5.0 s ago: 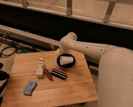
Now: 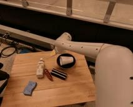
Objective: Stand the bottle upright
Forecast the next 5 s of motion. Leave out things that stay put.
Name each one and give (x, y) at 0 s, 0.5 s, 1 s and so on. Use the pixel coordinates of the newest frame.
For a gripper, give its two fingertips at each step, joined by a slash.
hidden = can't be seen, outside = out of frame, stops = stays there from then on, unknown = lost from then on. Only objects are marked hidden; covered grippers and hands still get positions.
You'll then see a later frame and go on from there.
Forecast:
robot gripper: (51, 56)/(63, 53) (48, 57)/(61, 54) (45, 58)/(58, 55) (42, 59)/(56, 56) (39, 61)/(53, 57) (36, 62)/(51, 58) (33, 63)/(48, 59) (32, 65)/(47, 60) (31, 64)/(46, 60) (31, 62)/(46, 59) (32, 60)/(47, 58)

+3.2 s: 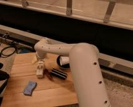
robot gripper: (32, 63)/(47, 59) (32, 66)/(47, 61) (31, 63)/(46, 59) (31, 61)/(47, 58) (32, 60)/(47, 58) (32, 60)/(46, 58) (33, 60)/(45, 58) (33, 60)/(44, 58) (34, 60)/(43, 58) (34, 60)/(43, 58) (35, 60)/(42, 58)

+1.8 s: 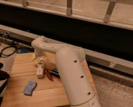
robot gripper: (32, 60)/(47, 58) (32, 60)/(46, 58) (33, 60)/(45, 58) (33, 60)/(45, 58) (33, 60)/(44, 58) (34, 60)/(43, 58) (34, 60)/(42, 58) (35, 60)/(41, 58) (35, 59)/(41, 58) (36, 59)/(40, 58) (36, 59)/(39, 58)

